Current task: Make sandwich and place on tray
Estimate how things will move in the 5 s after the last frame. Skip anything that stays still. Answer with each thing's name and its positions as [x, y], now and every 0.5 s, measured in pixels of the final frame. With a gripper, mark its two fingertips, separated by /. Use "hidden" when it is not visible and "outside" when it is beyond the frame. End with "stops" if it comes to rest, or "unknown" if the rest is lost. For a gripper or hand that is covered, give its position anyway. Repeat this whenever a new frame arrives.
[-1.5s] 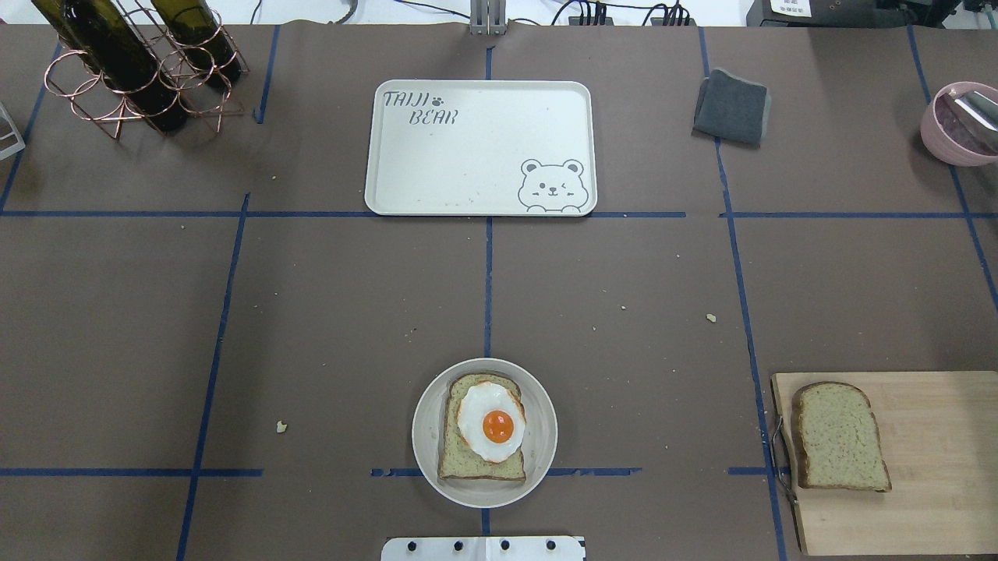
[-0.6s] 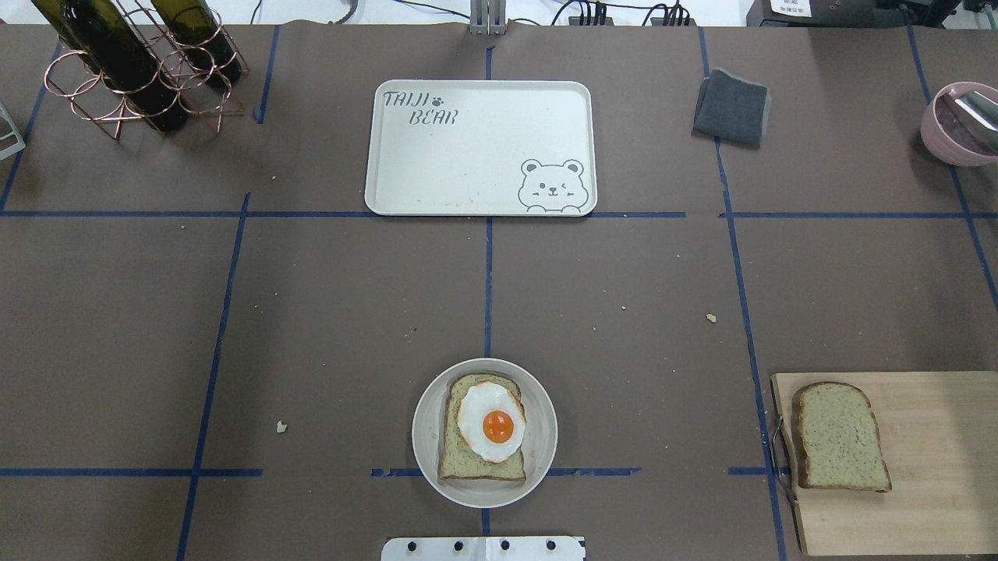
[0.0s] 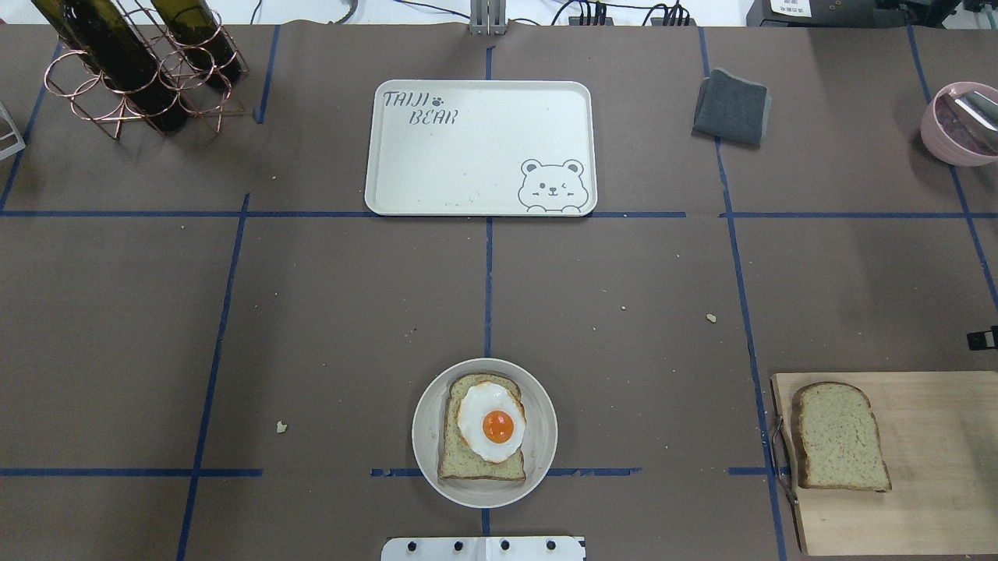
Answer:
plain bread slice: [841, 438] [841, 438] [841, 438] [840, 438] [839, 438] [827, 437] [812, 435] [723, 415] [582, 381] [486, 399] [469, 405]
robot's right gripper: [967, 342]/outside [871, 375]/[920, 379] [857, 405]/[902, 406] [853, 418]/[893, 418] [852, 423]/[887, 422] [860, 421]/[865, 421] [851, 418]/[854, 418] [794, 398]/[795, 399] [623, 358]/[624, 359] [503, 380]/[505, 381] [499, 393]/[501, 394]

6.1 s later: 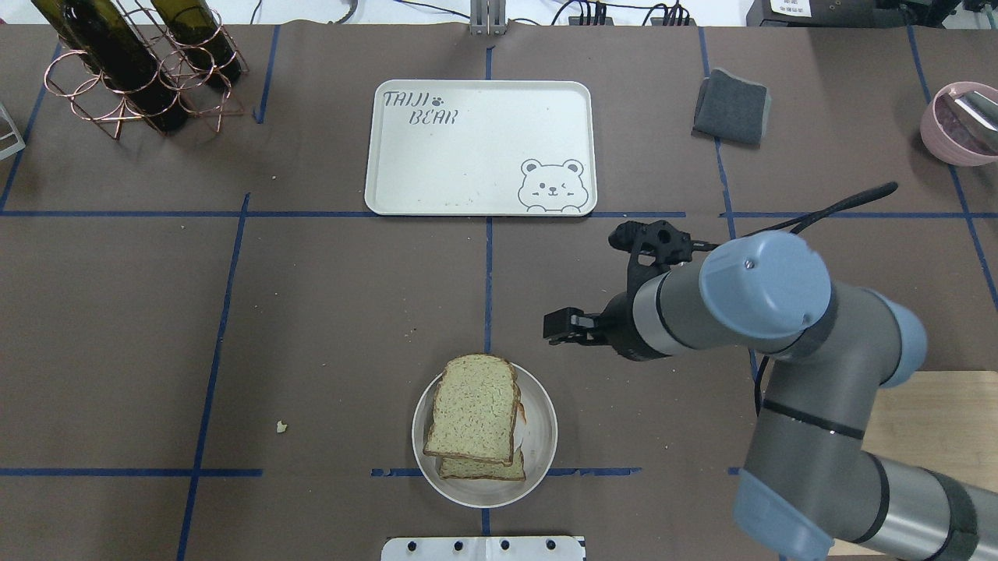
plain bread slice: [472, 410] [472, 410] [472, 410] [472, 410] [472, 410] [472, 410] [472, 410] [472, 410] [478, 341] [486, 249] [494, 157]
round white plate: [485, 432] [485, 432] [485, 432] [485, 432] [485, 432] [485, 432] [485, 432] [485, 432] [488, 364] [493, 275] [497, 185]
bread slice with fried egg: [483, 427] [483, 427] [483, 427] [483, 427] [483, 427] [483, 427] [483, 427] [483, 427] [487, 360] [491, 270] [496, 181]
robot's left gripper: outside outside outside [153, 235]/[193, 260] [305, 352]/[357, 353] [383, 401]/[420, 397] [401, 424]/[426, 422] [412, 432]/[426, 431] [422, 422]/[424, 422] [414, 311]/[417, 311] [430, 187]/[432, 186]
robot's right gripper: [551, 339]/[613, 348] [690, 268]/[755, 267] [903, 252]/[968, 238] outside outside outside outside outside outside stops

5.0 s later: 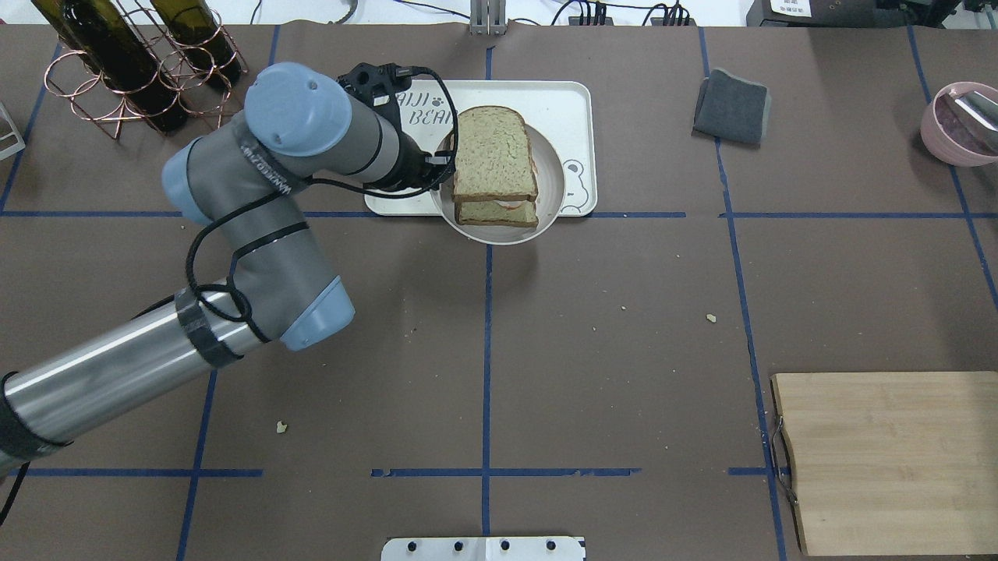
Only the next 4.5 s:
plain bread slice: [494, 154] [486, 122] [481, 120] stops
round white plate: [497, 182] [489, 149] stops
bread slice with fried egg: [496, 178] [488, 147] stops
robot's left gripper: [430, 184]/[433, 183] [431, 142]/[433, 141] [421, 139]/[437, 139] [350, 149]/[404, 154] [165, 200]/[227, 219] outside outside outside outside outside

